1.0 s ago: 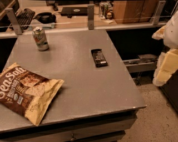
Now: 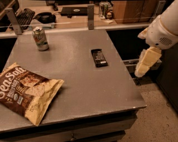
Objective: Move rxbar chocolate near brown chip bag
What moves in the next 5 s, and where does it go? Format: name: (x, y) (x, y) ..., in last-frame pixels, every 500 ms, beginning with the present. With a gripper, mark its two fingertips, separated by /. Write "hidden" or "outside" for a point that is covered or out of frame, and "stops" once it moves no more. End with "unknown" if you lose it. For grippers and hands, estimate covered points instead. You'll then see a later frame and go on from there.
black rxbar chocolate bar: (99, 58) (99, 58) (99, 58) (99, 59) (98, 60) (98, 61) (93, 58) (85, 57) (73, 64) (75, 71) (75, 77)
white robot gripper with yellow fingers: (138, 75)/(139, 36) (119, 71)/(122, 39) (103, 69)/(108, 42) (97, 70)/(102, 45) (94, 69)/(97, 53) (94, 68)/(96, 54) (90, 65)/(90, 51) (82, 65)/(80, 49) (71, 72)/(68, 55) (72, 81)/(69, 63) (73, 87)/(69, 69)

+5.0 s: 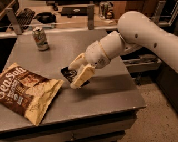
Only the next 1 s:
black rxbar chocolate bar: (75, 77) (72, 76) (69, 78)
white robot gripper with yellow fingers: (73, 87)/(69, 69) (71, 86)/(69, 64) (73, 90)/(71, 56)

